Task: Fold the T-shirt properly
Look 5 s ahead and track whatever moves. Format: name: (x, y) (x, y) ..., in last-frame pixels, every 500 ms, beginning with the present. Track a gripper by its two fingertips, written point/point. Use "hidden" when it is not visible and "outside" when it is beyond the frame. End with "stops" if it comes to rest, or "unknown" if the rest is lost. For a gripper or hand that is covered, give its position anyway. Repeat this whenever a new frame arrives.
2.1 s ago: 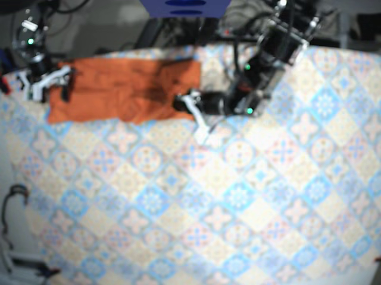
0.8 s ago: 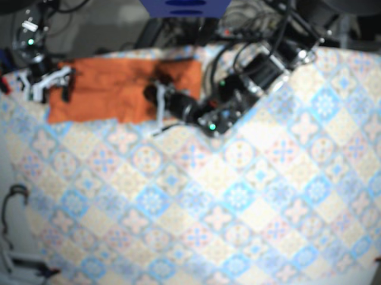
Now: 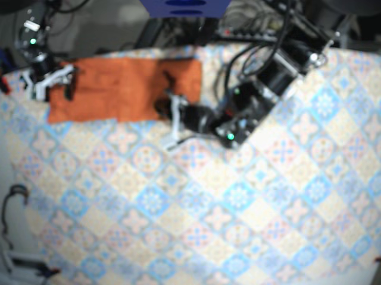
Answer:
robot's left gripper: (149, 92)/(149, 92) (194, 104)/(194, 104) (195, 98)/(195, 98) (199, 98)/(199, 98) stops
robot's right gripper: (78, 94)/(58, 96) (47, 103)/(30, 100) (34, 87)/(22, 84) (56, 87)/(43, 85) (60, 88)/(47, 87) (70, 84)/(57, 83) (71, 84)/(58, 83) (67, 93)/(54, 92) (58, 89)/(45, 85) (66, 86)/(54, 82) (68, 92)/(59, 88)

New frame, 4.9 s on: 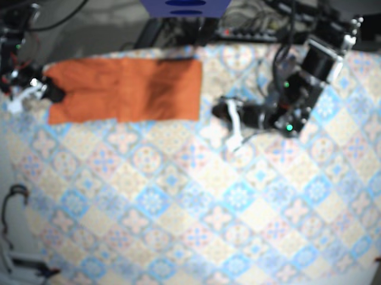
robot's right gripper: (68, 92)/(59, 87) (67, 92)/(58, 88) (64, 94)/(55, 89) (67, 93)/(58, 88) (75, 92)/(66, 87) (72, 94)/(63, 89) (69, 92)/(60, 86) (79, 93)/(71, 88) (82, 91)/(75, 87) (80, 91)/(73, 87) (76, 87)/(69, 82)

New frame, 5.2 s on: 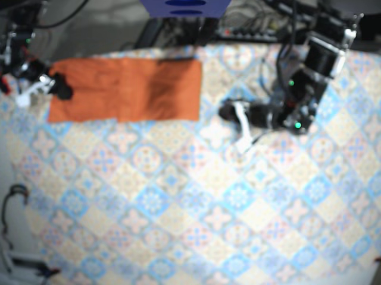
orange T-shirt: (124, 90) (124, 90) (125, 90) (128, 90) (133, 92) (133, 94) (133, 95) (143, 95) (153, 94) (158, 94) (161, 95)
robot's left gripper: (208, 101)/(208, 101) (208, 101)/(208, 101) (208, 101)/(208, 101) (208, 101)/(208, 101) (214, 100)/(213, 100) (214, 100)/(214, 100) (218, 101)/(218, 101) (226, 101)/(226, 101) (225, 101)/(225, 101) (225, 101)/(225, 101) (229, 100)/(229, 100)
robot's right gripper: (76, 86)/(69, 81) (76, 84)/(69, 79) (74, 81)/(70, 78) (82, 81)/(81, 81) (85, 85)/(83, 85) (79, 99)/(77, 100) (87, 99)/(86, 99) (122, 89)/(120, 90) (140, 87)/(138, 87) (168, 84)/(166, 85) (183, 83)/(181, 84)

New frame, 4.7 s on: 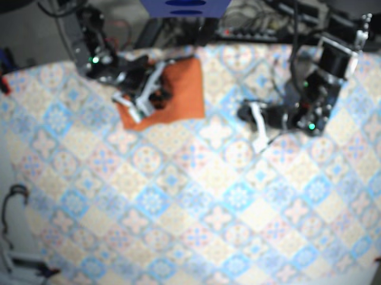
orange T-shirt: (160, 94) (162, 95) (166, 93) (168, 92) (169, 92) (171, 91) (173, 92) stops
robot's left gripper: (226, 101)/(226, 101) (229, 100)/(229, 100) (229, 97)/(229, 97) (229, 97)/(229, 97) (229, 97)/(229, 97) (234, 96)/(234, 96) (234, 96)/(234, 96) (234, 96)/(234, 96) (238, 96)/(238, 96) (237, 95)/(237, 95) (237, 93)/(237, 93)
robot's right gripper: (176, 80)/(174, 81) (182, 86)/(180, 88) (188, 76)/(186, 78) (190, 74)/(189, 76) (192, 70)/(191, 72) (199, 75)/(198, 77) (202, 73)/(199, 79) (206, 74)/(198, 91) (203, 94)/(196, 110) (172, 118)/(160, 131) (155, 89)/(142, 100)

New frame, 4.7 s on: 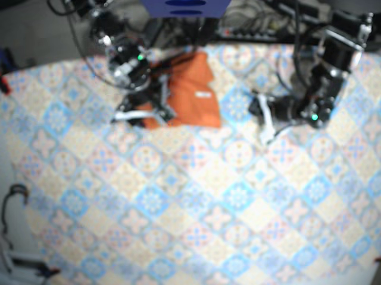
orange T-shirt: (174, 93) (174, 93) (174, 93) (174, 93) (174, 93) (174, 93) (174, 93) (174, 93) (174, 93) (174, 95) (173, 102)
robot's left gripper: (236, 94)/(236, 94) (237, 93)/(237, 93) (239, 88)/(239, 88) (246, 89)/(246, 89) (239, 86)/(239, 86) (213, 68)/(213, 68) (210, 69)/(210, 69) (197, 65)/(197, 65) (183, 34)/(183, 34) (184, 48)/(184, 48) (191, 61)/(191, 61)
robot's right gripper: (161, 102)/(148, 114) (155, 90)/(141, 101) (110, 101)/(97, 106) (123, 78)/(121, 79) (150, 76)/(148, 78) (148, 76)/(147, 77) (148, 74)/(147, 75) (148, 79)/(147, 80) (146, 76)/(146, 77) stops

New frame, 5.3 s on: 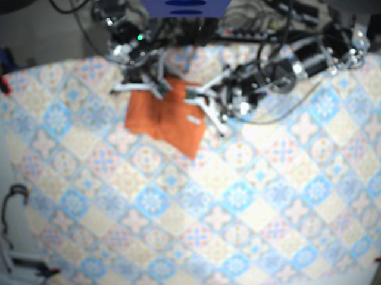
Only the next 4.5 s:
orange T-shirt: (171, 111) (171, 111) (171, 111) (171, 111) (171, 111) (170, 112) (169, 113) (167, 120) (164, 129) (164, 129)
robot's left gripper: (205, 92)/(205, 92) (211, 102)/(211, 102) (207, 86)/(207, 86) (204, 60)/(204, 60) (203, 67)/(203, 67) (193, 73)/(193, 73) (192, 77)/(192, 77) (194, 90)/(194, 90) (216, 116)/(216, 116) (207, 113)/(207, 113)
robot's right gripper: (149, 76)/(148, 76) (148, 75)/(148, 76) (148, 76)/(147, 76) (148, 75)/(147, 76) (148, 75)/(147, 76) (159, 73)/(158, 74) (160, 75)/(160, 76) (165, 77)/(164, 77) stops

